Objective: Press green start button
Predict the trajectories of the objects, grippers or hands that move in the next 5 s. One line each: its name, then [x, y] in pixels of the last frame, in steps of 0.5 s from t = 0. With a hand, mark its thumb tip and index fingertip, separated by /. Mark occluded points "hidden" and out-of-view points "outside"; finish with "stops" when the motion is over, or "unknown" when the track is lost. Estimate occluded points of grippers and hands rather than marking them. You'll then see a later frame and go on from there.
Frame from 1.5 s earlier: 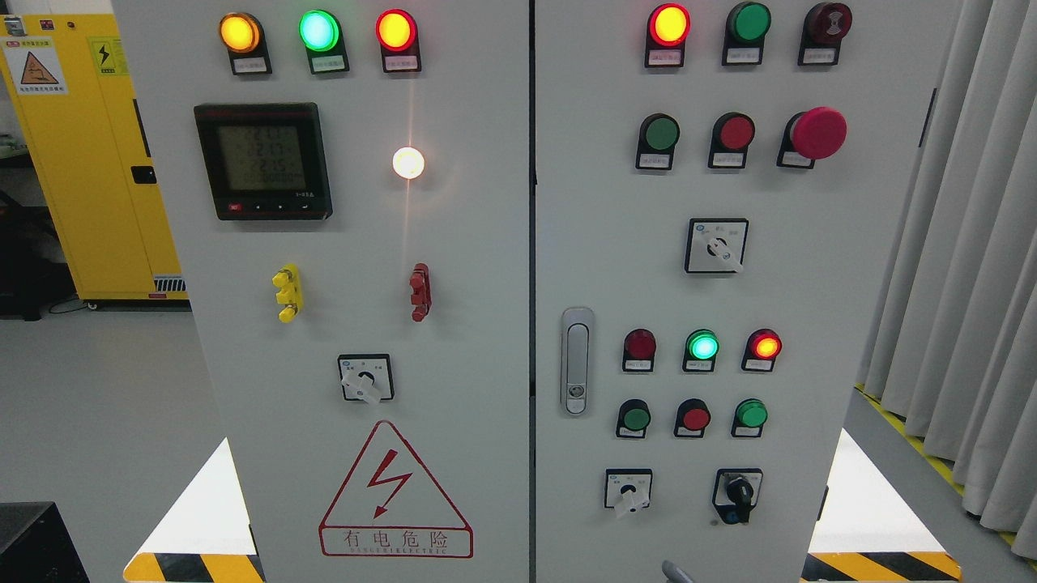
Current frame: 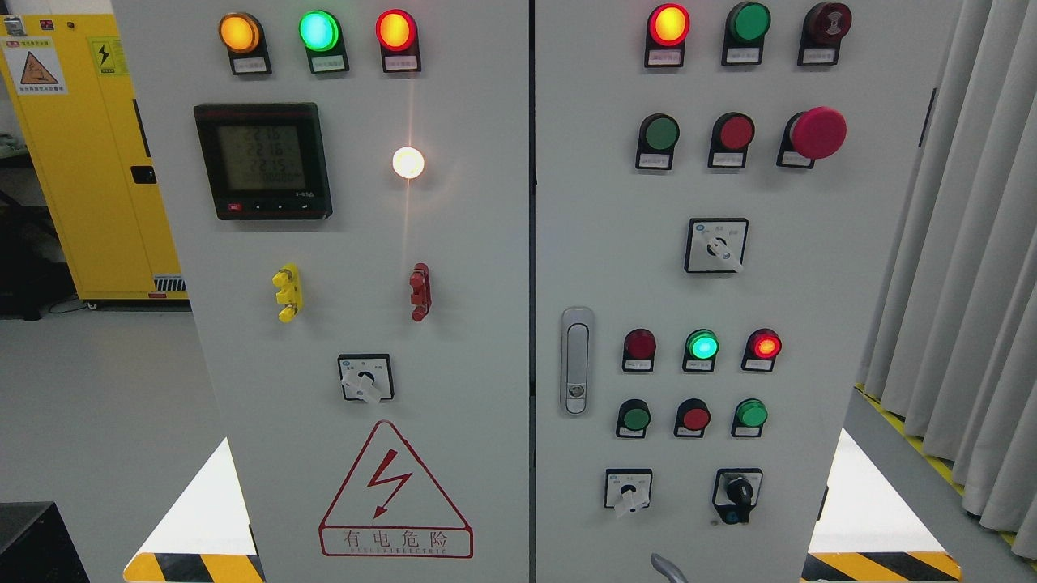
robot hand: [635, 581]/[655, 559] [625, 581]/[645, 506] [621, 567]/[638, 461] [619, 550]/[637, 447] [618, 534]/[635, 433] [618, 523]/[635, 424] [620, 522]/[640, 423] [625, 528]/[653, 427] [638, 545]/[682, 440] [660, 570]/[705, 472] [670, 575]/[708, 479]

